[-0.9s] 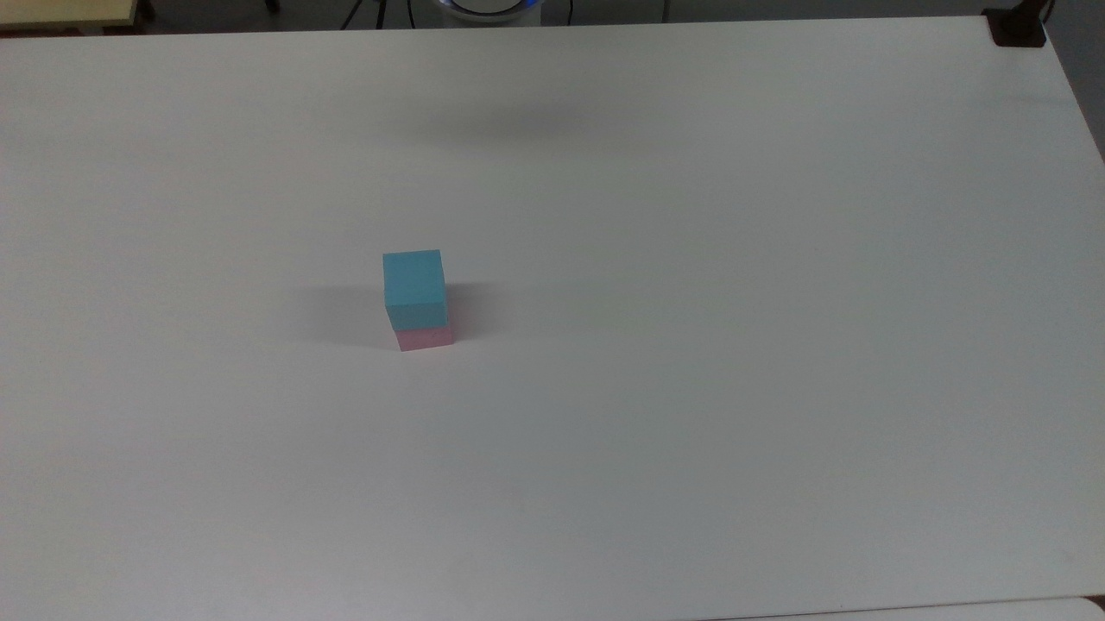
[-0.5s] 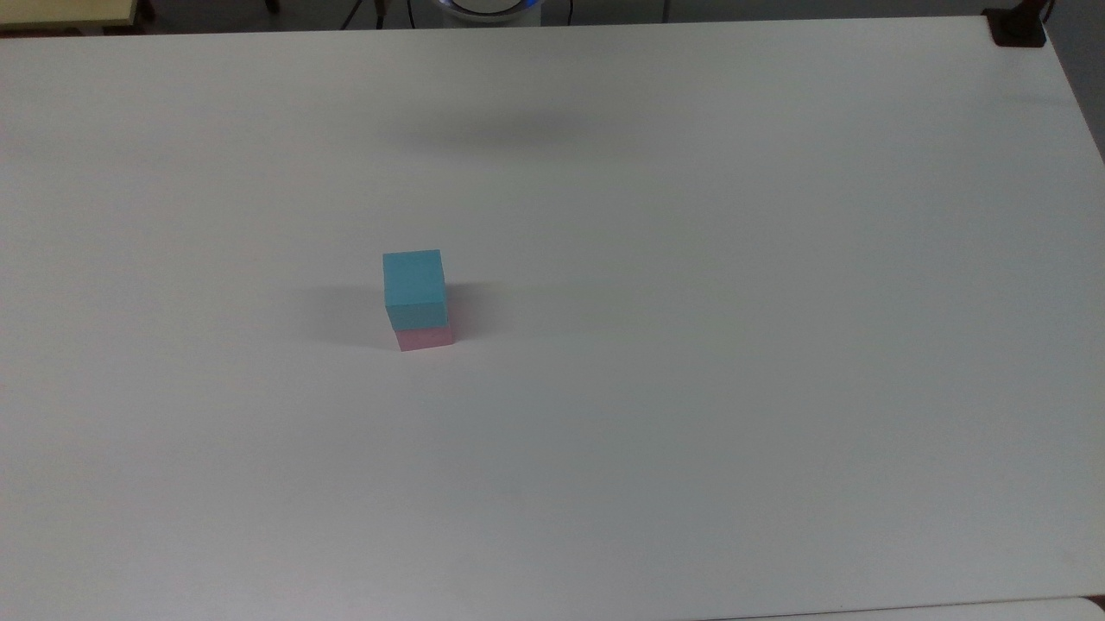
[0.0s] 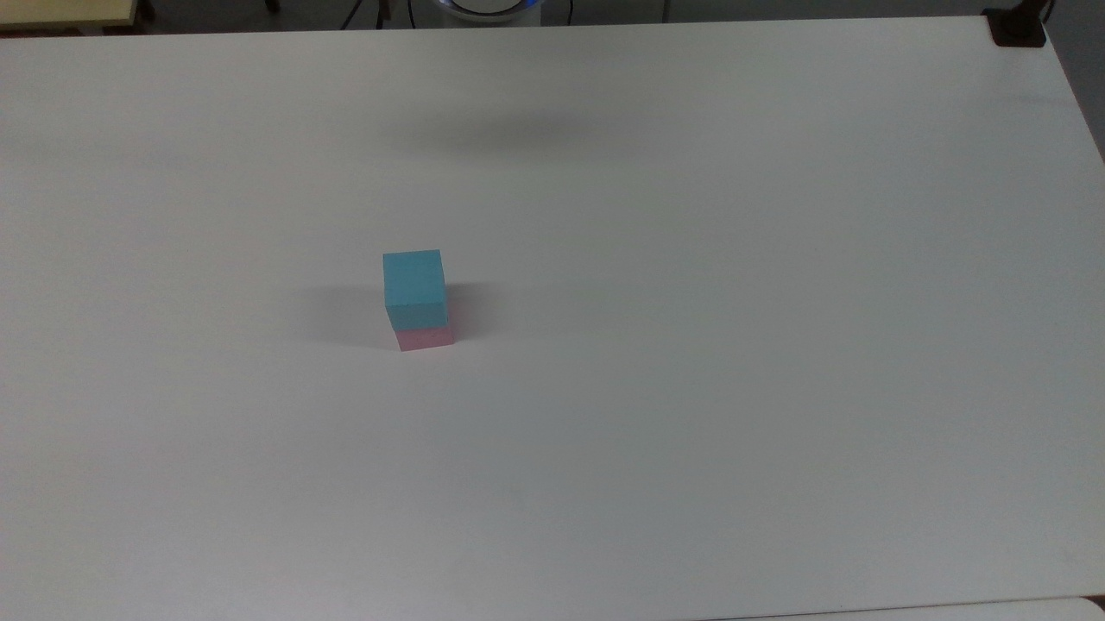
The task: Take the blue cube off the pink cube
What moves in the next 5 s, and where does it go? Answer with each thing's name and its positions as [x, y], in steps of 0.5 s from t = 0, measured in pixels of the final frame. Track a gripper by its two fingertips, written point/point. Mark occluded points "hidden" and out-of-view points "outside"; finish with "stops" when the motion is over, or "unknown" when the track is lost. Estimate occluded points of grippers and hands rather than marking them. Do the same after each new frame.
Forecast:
blue cube: [414, 290] [414, 290] [414, 290] [414, 290] [414, 290] [414, 290] [414, 290] [414, 290] [414, 290] [408, 287] [377, 281]
gripper: outside/[383, 12] [292, 2]/[391, 19] [290, 50]/[388, 66] [328, 135]/[421, 144] [375, 221]/[463, 224] [396, 262]/[478, 263] [388, 263]/[471, 264] [379, 263]/[462, 264] [373, 269]/[456, 271] [391, 279]/[443, 280] [362, 268]/[413, 271]

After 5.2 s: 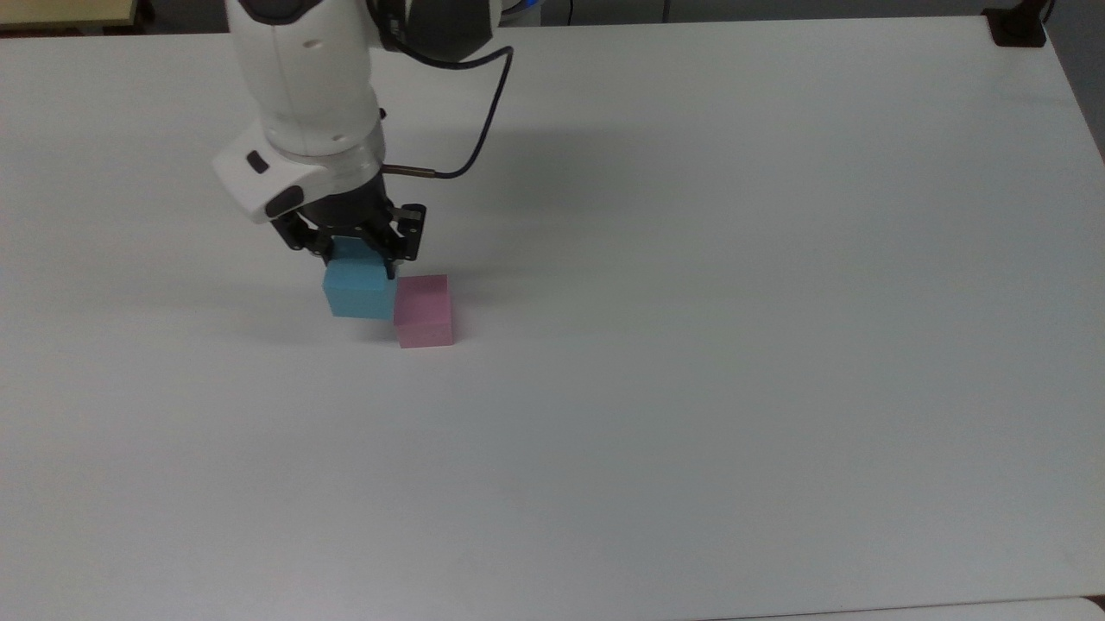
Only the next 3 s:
blue cube: [359, 278] [297, 316] [261, 354] stops
gripper: [339, 267]/[391, 271] [273, 308]/[326, 311] [237, 346]/[288, 350] [224, 348]/[277, 351] [204, 343]/[287, 347] [183, 292]/[269, 313] [227, 134]/[317, 164]

